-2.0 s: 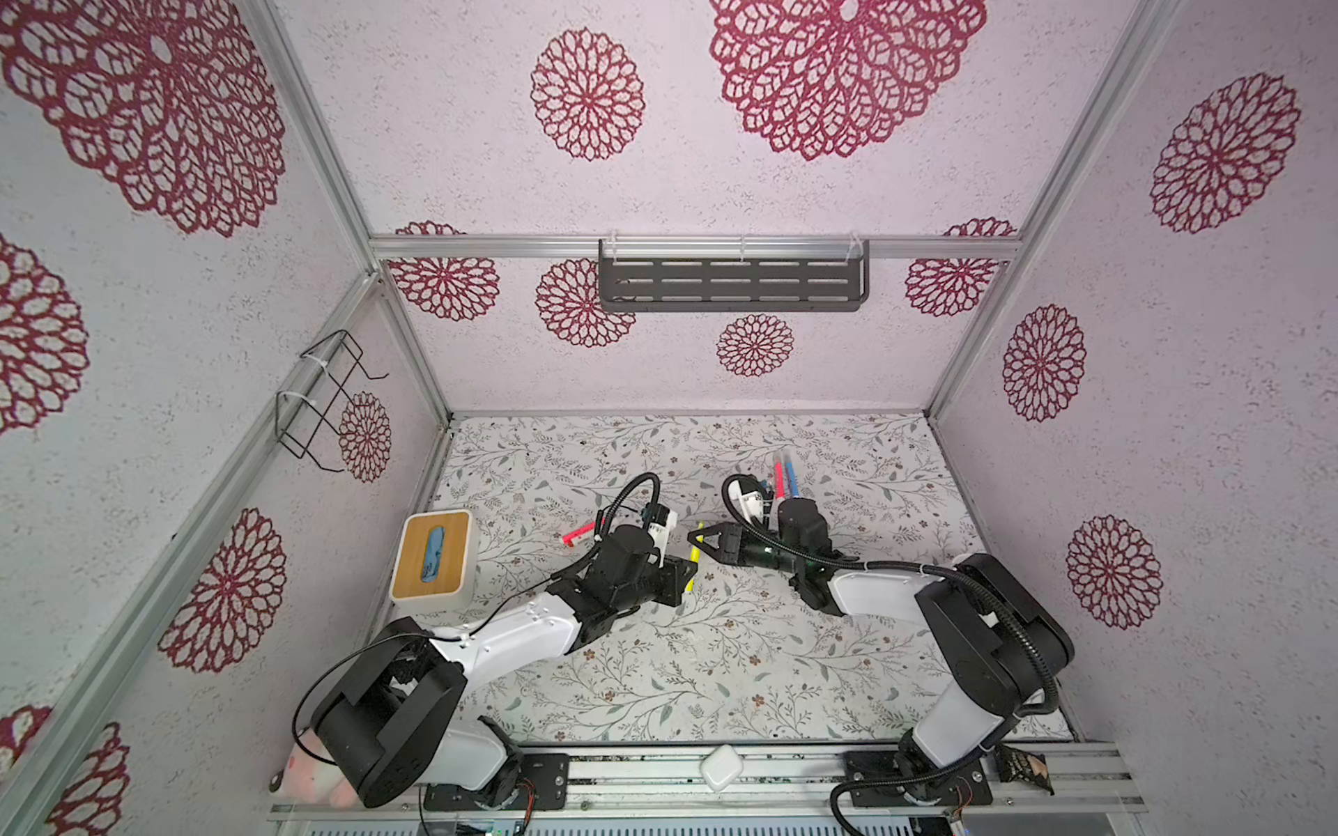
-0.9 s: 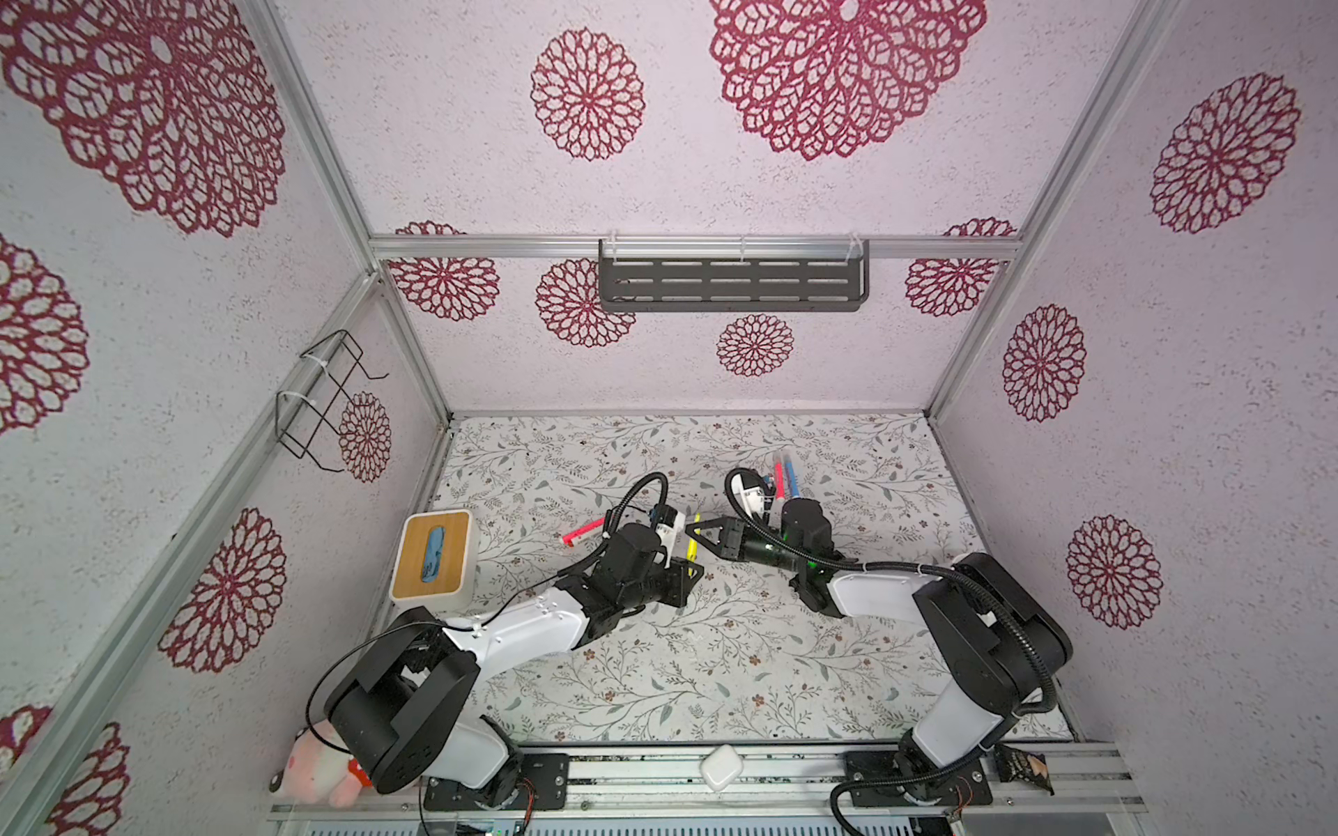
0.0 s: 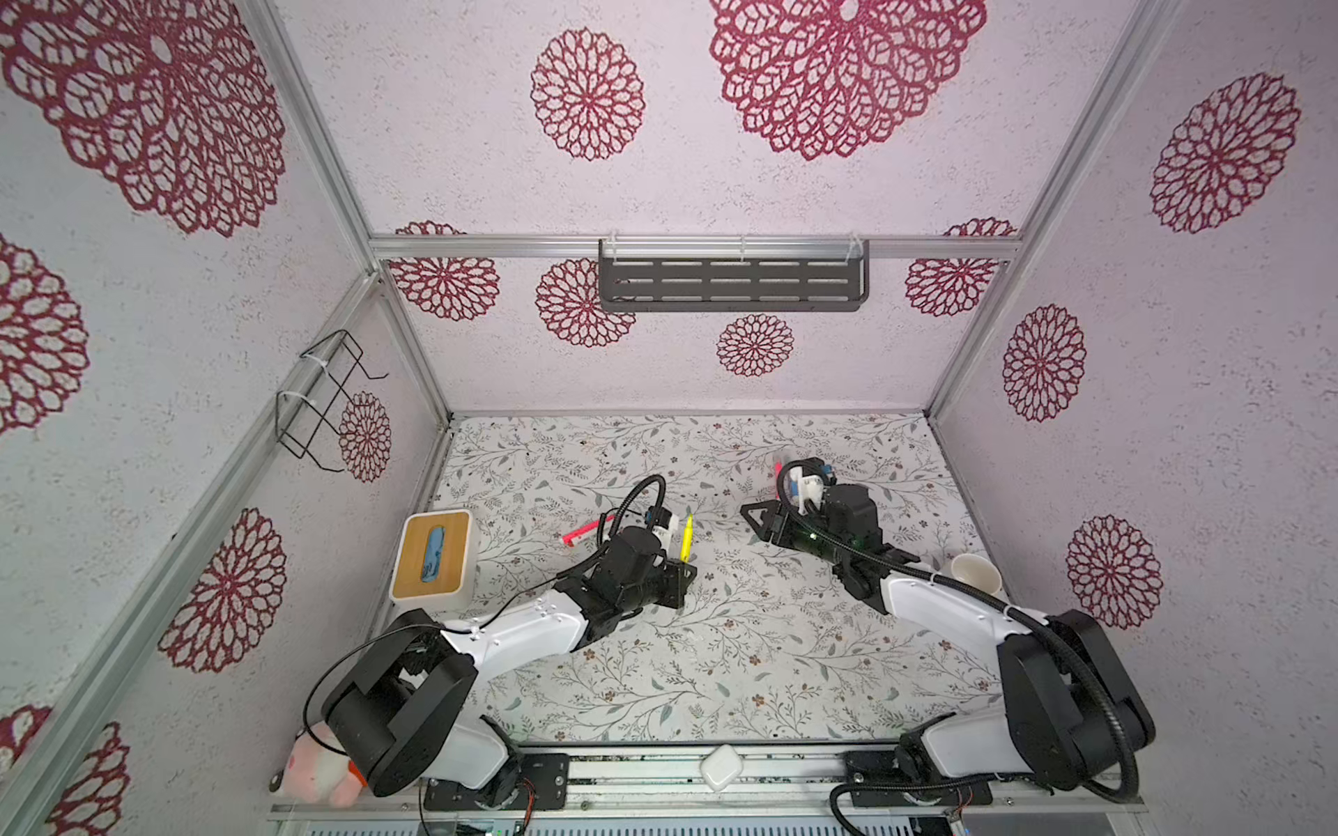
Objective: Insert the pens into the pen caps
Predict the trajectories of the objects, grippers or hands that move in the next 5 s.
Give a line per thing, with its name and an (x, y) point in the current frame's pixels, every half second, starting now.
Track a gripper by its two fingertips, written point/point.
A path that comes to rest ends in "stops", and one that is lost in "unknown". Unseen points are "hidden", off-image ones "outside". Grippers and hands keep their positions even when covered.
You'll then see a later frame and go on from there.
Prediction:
robot's right gripper: (742, 510)/(761, 515) (787, 545)/(815, 548) (793, 548)/(821, 550) (791, 549)/(817, 551) (781, 550)/(805, 552) (741, 569)/(764, 568) (750, 541)/(774, 541) (756, 551)/(778, 552) (743, 542)/(765, 543) (722, 551)/(743, 551) (732, 570)/(752, 569)

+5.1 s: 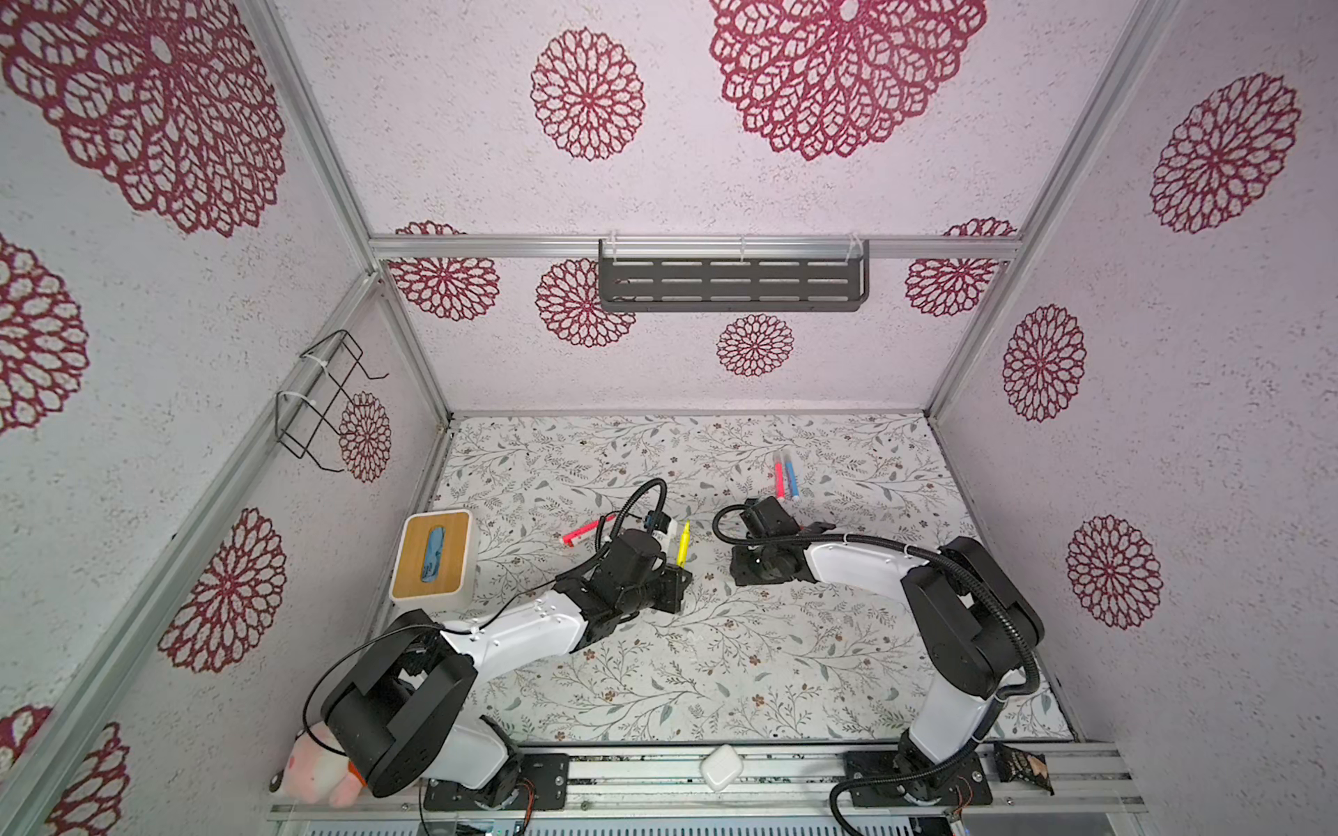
yellow highlighter pen: (684, 545) (684, 545) (684, 545) (684, 545) (684, 545) (707, 554) (730, 558) stops
robot's left gripper: (683, 577)/(691, 579) (684, 577)/(691, 579) (684, 576)/(692, 578) (684, 576)/(692, 578) (684, 576)/(692, 578) (706, 583)/(714, 585) (729, 586)/(736, 589) stops
robot's right gripper: (732, 570)/(753, 570) (734, 533)/(756, 532) (745, 549)/(764, 546) (747, 556)/(762, 554) (750, 557)/(757, 556) (747, 518)/(752, 519) (742, 500)/(744, 501) stops

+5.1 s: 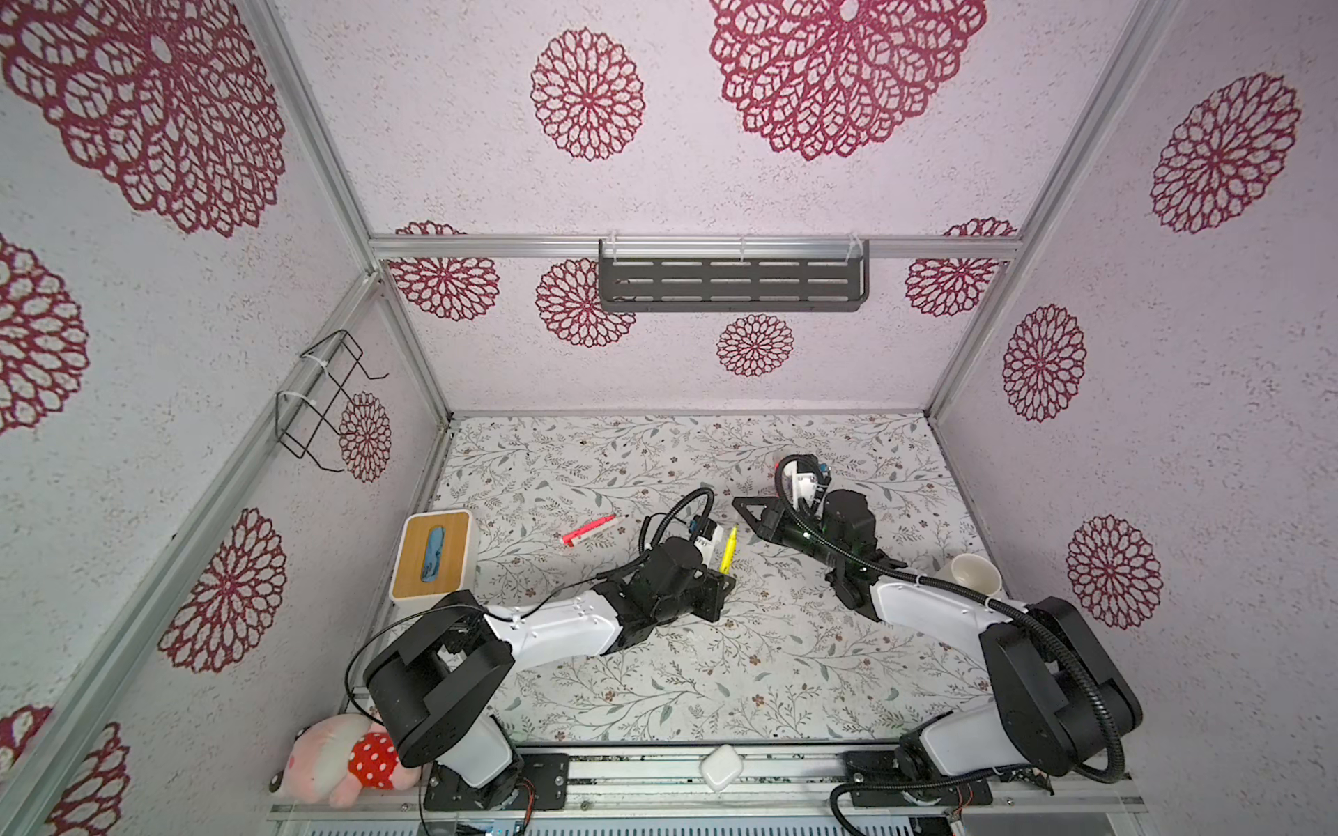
yellow highlighter pen: (727, 554) (727, 554) (727, 554) (726, 557) (722, 571) (721, 564) (716, 548) (715, 544) (717, 547) (715, 551) (701, 576)
robot's left gripper: (726, 581)/(734, 584) (726, 582)/(733, 585) (726, 582)/(733, 585) (725, 585)/(732, 588) (721, 595)/(728, 598) (726, 579)/(732, 582) (720, 563)/(726, 566) (722, 570)/(729, 573) (725, 570)/(731, 573) (722, 567)/(729, 570) (705, 596)/(710, 598)
robot's right gripper: (736, 501)/(739, 502) (738, 507)/(741, 508) (736, 507)/(739, 508) (731, 520)/(734, 521) (728, 535)/(731, 535) (719, 538)/(723, 536) (736, 528)/(745, 522) (727, 489)/(739, 486) (708, 499)/(718, 496) (708, 503)/(711, 502) (697, 538)/(701, 538)

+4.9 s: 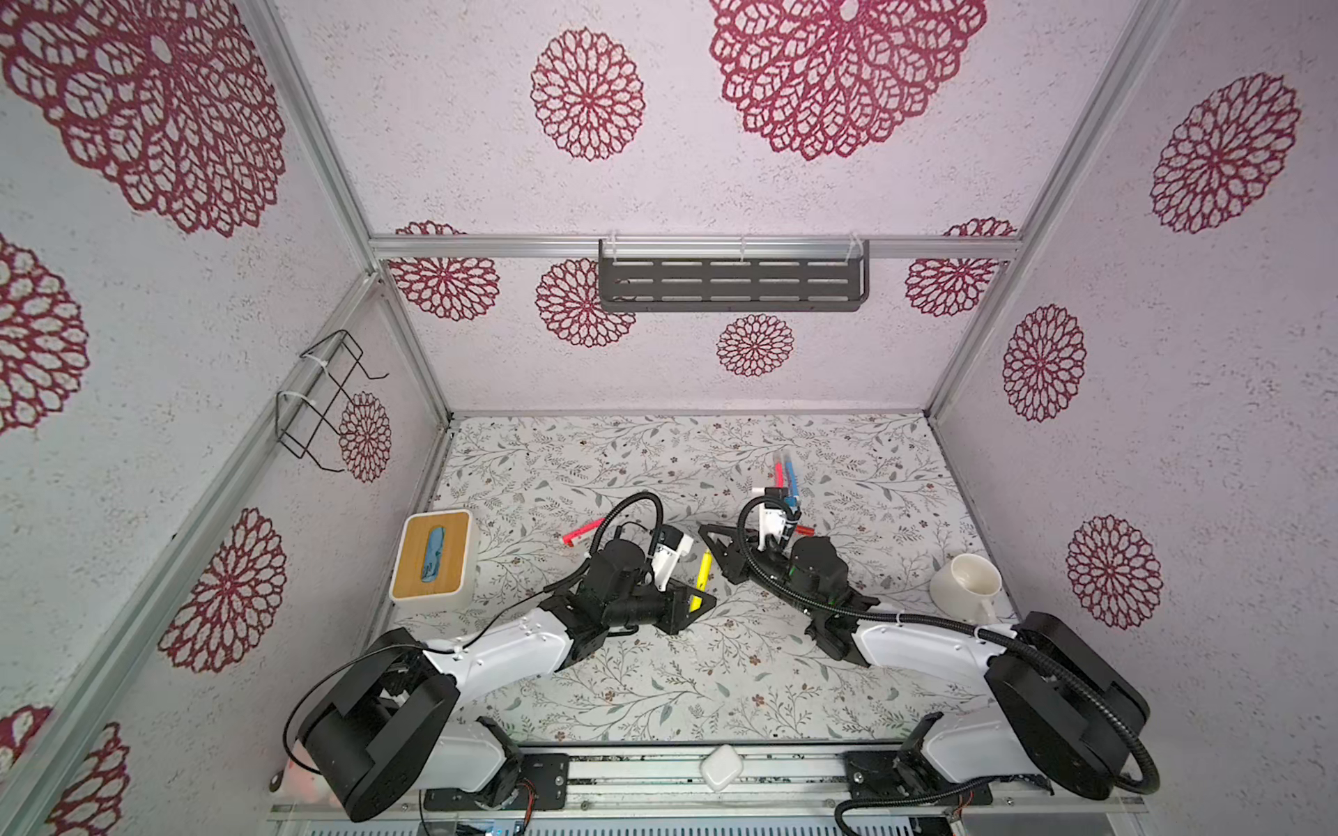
yellow highlighter pen: (702, 575) (690, 581) (680, 536) (679, 533) (687, 528) (738, 493) (753, 488) (772, 484) (735, 490) (682, 495) (645, 497)
robot's left gripper: (707, 595)/(713, 597) (696, 601)/(701, 604) (690, 556)/(696, 558) (690, 555)/(696, 557) (690, 555)/(698, 558) (671, 559)/(696, 562) (671, 561)/(695, 564) (670, 562)/(695, 564) (669, 561)/(694, 563) (628, 537)/(654, 532) (622, 492)/(644, 486)
robot's right gripper: (699, 536)/(703, 536) (687, 540)/(692, 539) (693, 520)/(709, 513) (676, 532)/(688, 526) (669, 534)/(674, 532) (738, 483)/(745, 483) (751, 483)/(758, 483) (771, 477)/(778, 476) (773, 476)/(788, 475) (732, 480)/(748, 478) (753, 462)/(773, 459)

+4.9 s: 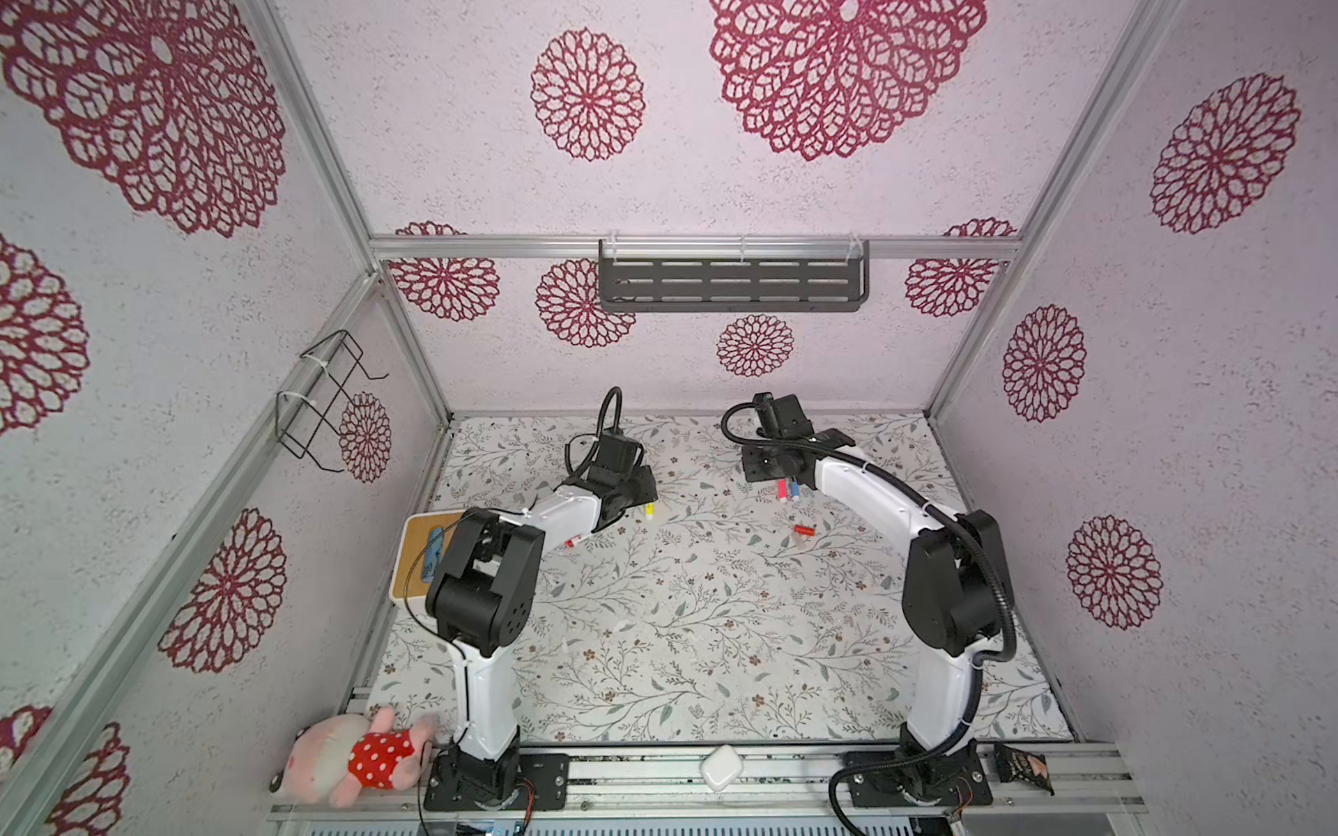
yellow highlighter pen: (648, 497) (636, 497) (650, 497) (698, 500) (725, 504) (723, 508) (724, 508) (728, 505) hidden hidden hidden
robot's left gripper: (630, 487)/(652, 481) (616, 493)/(628, 489) (644, 490)/(650, 489) (710, 490)/(716, 488) (720, 494)/(736, 487) (674, 477)/(690, 467) (625, 500)/(644, 491) (592, 514)/(612, 504) (576, 523)/(595, 513) stops
robot's right gripper: (748, 462)/(767, 459) (762, 475)/(781, 473) (764, 480)/(783, 478) (773, 487)/(793, 486) (771, 498)/(793, 497) (744, 494)/(765, 493) (721, 503)/(739, 499) (723, 511)/(732, 508) (743, 501)/(749, 499) (779, 490)/(785, 488) (779, 483)/(789, 481)

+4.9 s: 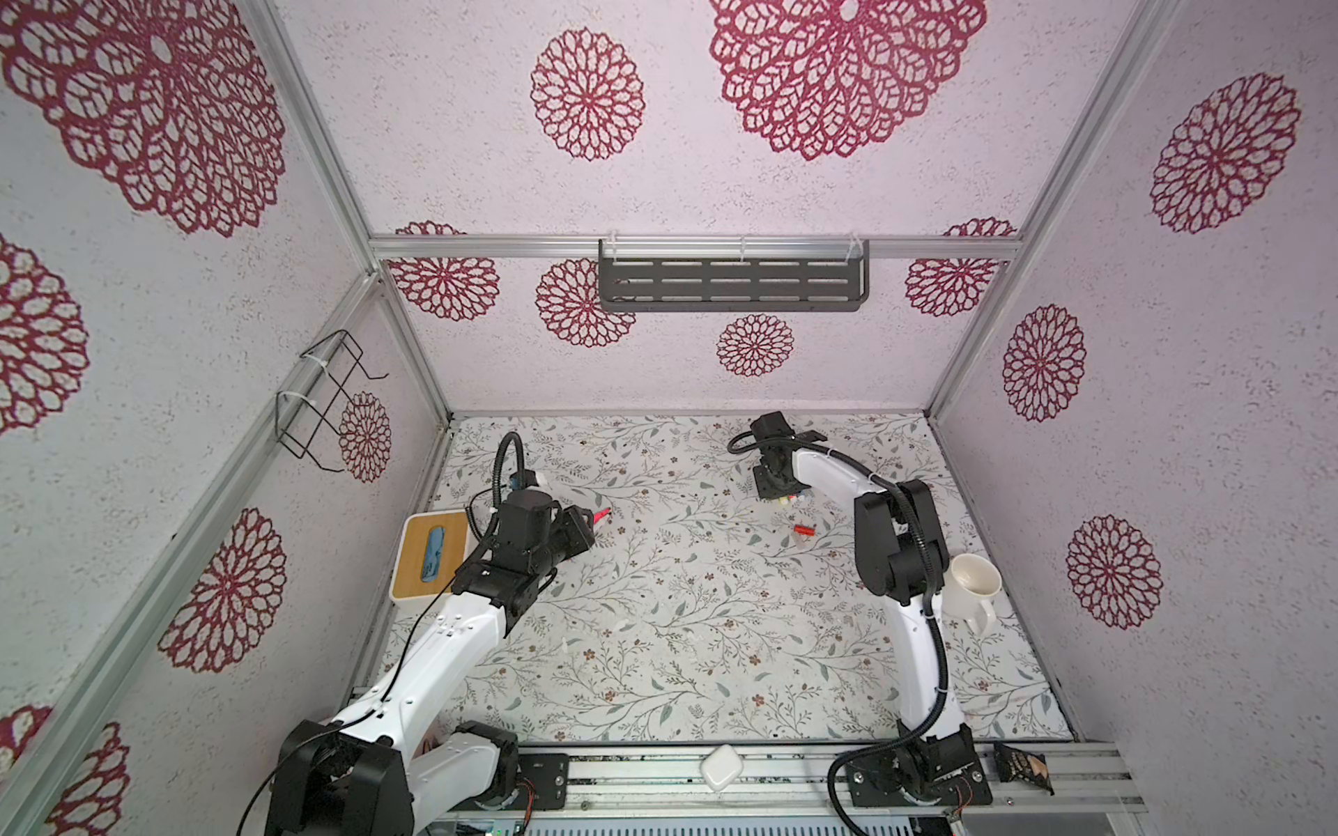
white pen: hidden hidden hidden hidden (585, 541) (595, 543) (621, 548) hidden (698, 536) stops
robot's left gripper: (570, 525)/(591, 515) (567, 531)/(589, 520) (578, 538)/(601, 529) (576, 529)/(598, 522) (576, 537)/(596, 532) (585, 540)/(605, 536) (615, 554)/(631, 554) (637, 560)/(644, 561) (694, 564)/(701, 566) (709, 566)/(716, 568) (705, 566)/(721, 571)
robot's right gripper: (778, 487)/(787, 485) (776, 471)/(794, 468) (751, 476)/(778, 468) (756, 516)/(782, 506) (757, 527)/(782, 518) (759, 524)/(784, 515) (760, 525)/(786, 516) (761, 525)/(787, 517) (727, 539)/(748, 536) (711, 534)/(717, 533) (707, 535)/(711, 534)

